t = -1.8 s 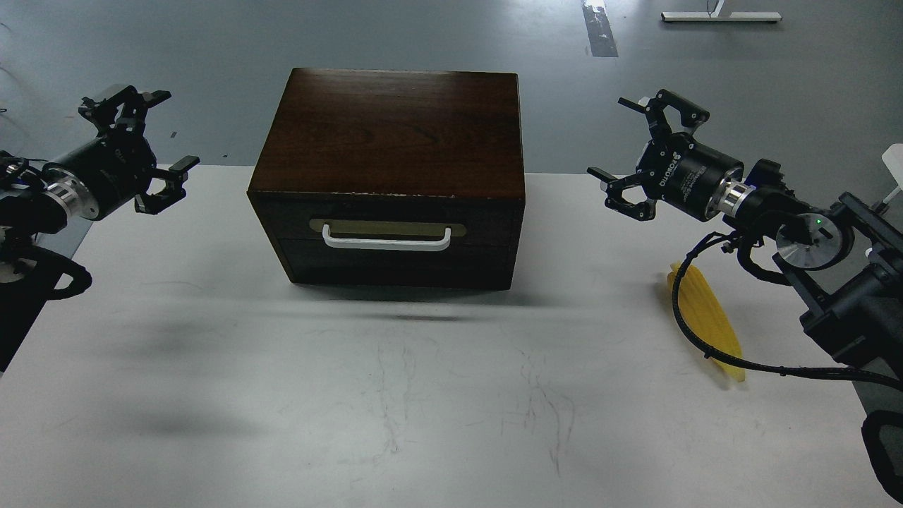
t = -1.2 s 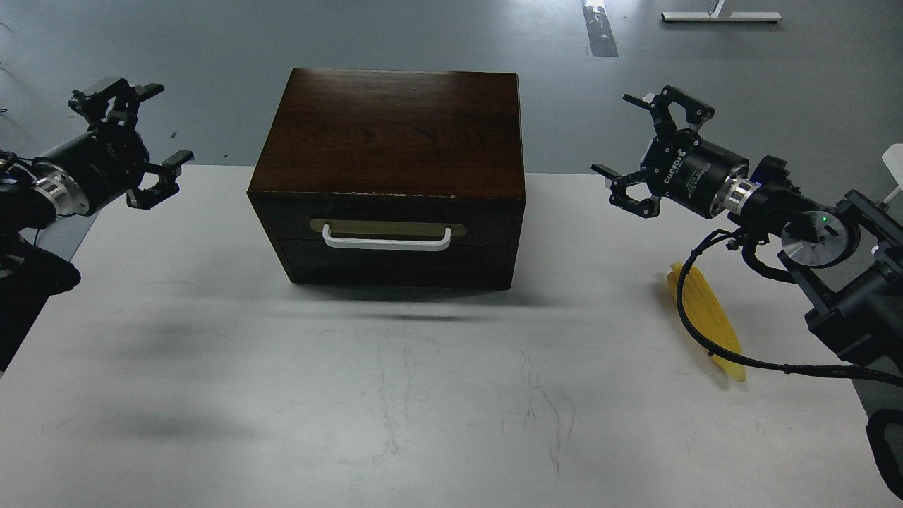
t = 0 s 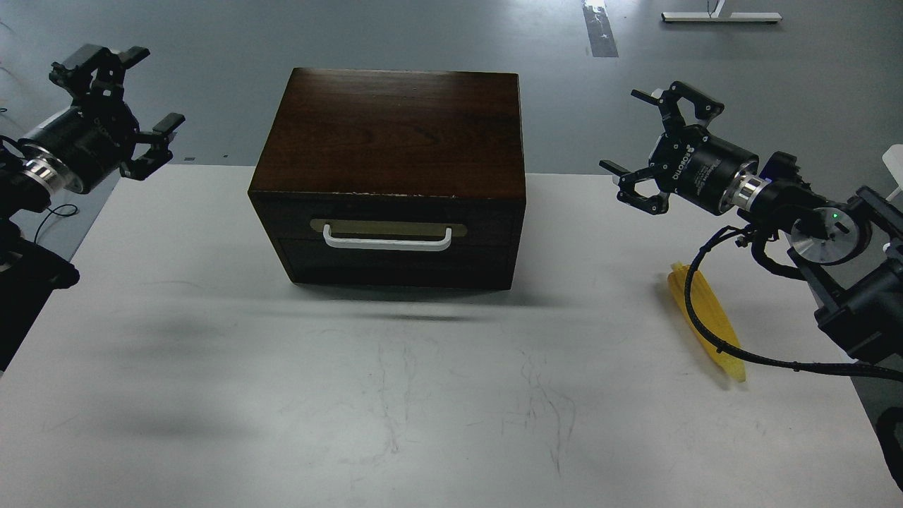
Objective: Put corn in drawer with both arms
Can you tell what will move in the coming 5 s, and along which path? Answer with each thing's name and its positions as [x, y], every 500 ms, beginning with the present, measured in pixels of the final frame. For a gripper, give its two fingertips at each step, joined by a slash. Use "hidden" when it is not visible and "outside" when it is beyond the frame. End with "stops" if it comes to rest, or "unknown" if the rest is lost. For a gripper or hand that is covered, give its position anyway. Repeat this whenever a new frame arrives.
robot's left gripper: [139, 57]/[175, 119] outside [350, 113]/[309, 48] [396, 245]/[377, 163] [413, 289]/[402, 216] [426, 272]/[413, 205] [416, 289]/[403, 225] [410, 286]/[396, 224] [406, 291]/[391, 232] [400, 297]/[385, 239] [410, 312]/[398, 251]
robot's right gripper: [635, 95]/[605, 158] [657, 89]/[624, 153] [663, 97]/[631, 160] stops

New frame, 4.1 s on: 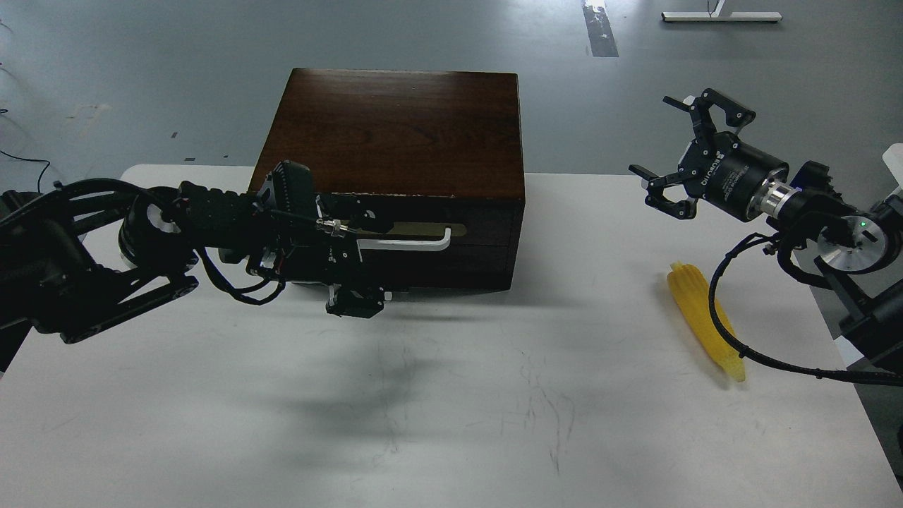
wooden drawer with white handle: [387, 223] [387, 226] [387, 230] [386, 232] [386, 235] [385, 238] [384, 246] [381, 253] [380, 260] [379, 266] [378, 270]
robot's left gripper: [403, 288]/[388, 230] [401, 305]/[388, 247] [411, 315]/[401, 253] [411, 324]/[401, 261] [406, 319]/[396, 256] [414, 334]/[406, 270] [412, 348]/[405, 282] [401, 361]/[395, 294] [397, 384]/[391, 316] [396, 402]/[391, 332] [390, 420]/[386, 348]

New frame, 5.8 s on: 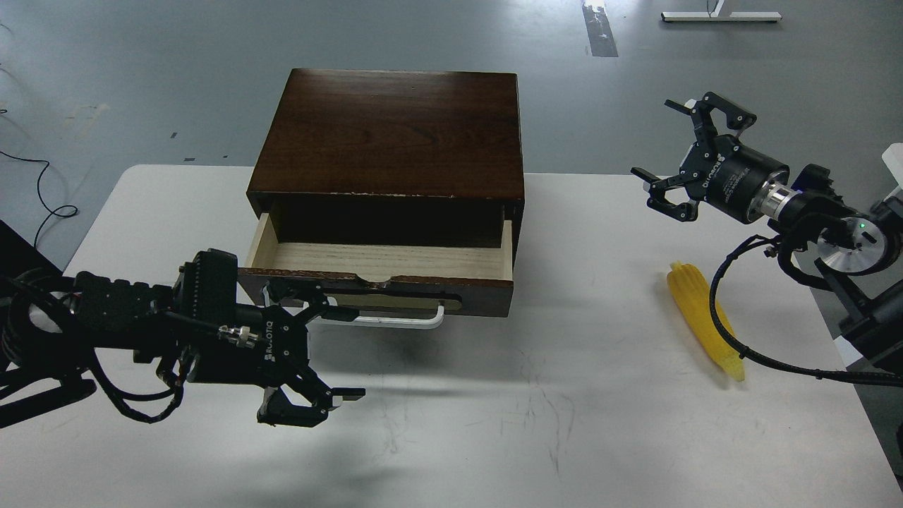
yellow corn cob: [707, 319] [707, 319] [707, 319] [707, 319] [707, 319] [707, 319] [707, 319] [706, 318] [691, 306] [624, 169] [515, 115]
robot's left gripper: [364, 395]/[357, 322] [285, 386]/[272, 308] [143, 46]/[107, 56] outside/[81, 40] [76, 35]/[118, 100] [74, 40]/[117, 104] [61, 35]/[105, 100] [51, 24]/[98, 90] [34, 15]/[84, 82] [27, 9]/[79, 77] [7, 1]/[61, 71]
robot's right gripper: [669, 105]/[636, 166] [673, 104]/[640, 166] [670, 105]/[637, 167] [680, 104]/[663, 169] [727, 188]/[776, 198] [734, 294]/[789, 278] [703, 313]/[754, 300] [695, 323]/[735, 313] [682, 306]/[690, 305] [628, 173]/[632, 171] [498, 116]/[500, 110]

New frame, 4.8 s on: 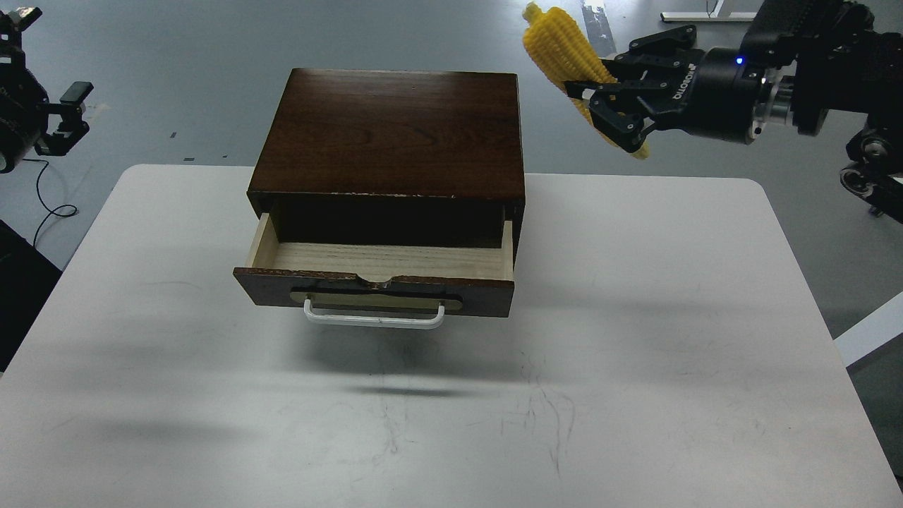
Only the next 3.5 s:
yellow corn cob: [583, 76] [448, 154] [394, 195] [399, 212] [395, 241] [391, 256] stops
robot's left gripper: [21, 5]/[73, 74] outside/[55, 69] outside/[38, 65] outside/[34, 64] outside/[36, 64] outside/[49, 62] [28, 3]/[81, 73] [96, 38]/[140, 103]
robot's right gripper: [587, 86]/[590, 82] [429, 174]/[430, 168] [398, 223]/[399, 194] [409, 252]/[414, 181] [363, 172]/[392, 110] outside/[528, 20] [655, 11]/[625, 80] [673, 71]/[641, 133]

